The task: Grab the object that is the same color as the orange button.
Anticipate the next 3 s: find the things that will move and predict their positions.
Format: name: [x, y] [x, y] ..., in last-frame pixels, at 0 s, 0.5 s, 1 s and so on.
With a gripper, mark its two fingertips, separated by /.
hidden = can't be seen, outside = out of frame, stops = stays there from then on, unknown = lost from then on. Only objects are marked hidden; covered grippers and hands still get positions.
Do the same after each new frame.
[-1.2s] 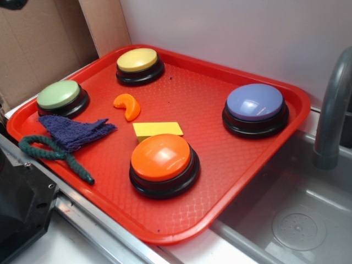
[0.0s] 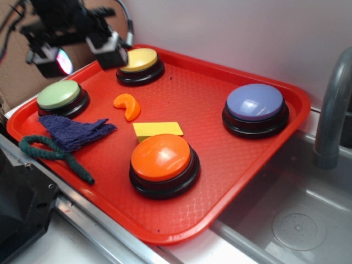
orange toy fruit slice: [128, 106] [128, 106] [129, 106] [130, 105] [129, 93] [117, 69] [106, 45]
robot's right gripper: [68, 77]/[113, 69] [104, 111]/[144, 104] [117, 116]/[154, 108] [127, 114]/[155, 106] [131, 112]/[151, 106] [122, 103]/[141, 99] [108, 51]/[129, 48]

